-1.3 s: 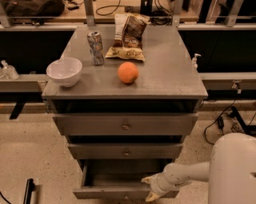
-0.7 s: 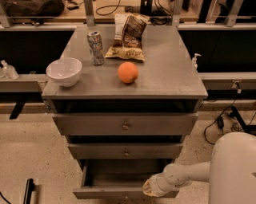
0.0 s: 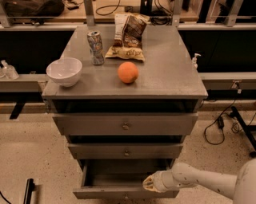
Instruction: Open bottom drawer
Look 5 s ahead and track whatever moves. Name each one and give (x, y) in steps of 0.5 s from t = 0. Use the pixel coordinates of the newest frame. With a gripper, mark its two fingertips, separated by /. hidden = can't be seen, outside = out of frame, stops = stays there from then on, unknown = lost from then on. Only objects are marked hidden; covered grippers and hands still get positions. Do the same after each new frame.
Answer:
gray drawer with brass knob: (126, 178) (126, 178) (126, 178) (126, 178) (126, 178) (126, 178) (126, 178) (126, 180) (126, 181) (126, 182) (126, 185)
white gripper with yellow fingers: (143, 184)/(144, 186) (143, 181)/(144, 183) (143, 178)/(144, 180) (143, 176)/(144, 178) (143, 176)/(143, 178) (142, 178)/(142, 180) (141, 181)/(141, 183) (140, 184)/(140, 186) (139, 185)/(140, 187) (137, 187)/(138, 189) (135, 193)/(136, 195)

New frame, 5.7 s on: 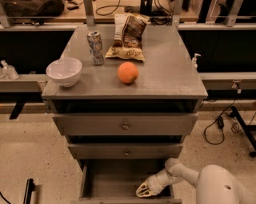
white gripper with yellow fingers: (136, 193)/(137, 195) (138, 193)/(139, 195) (137, 193)/(138, 196) (137, 192)/(138, 194) (137, 186)/(138, 189) (136, 189)/(137, 192) (135, 194)/(136, 196) (135, 196)/(136, 199) (135, 198)/(136, 200) stops

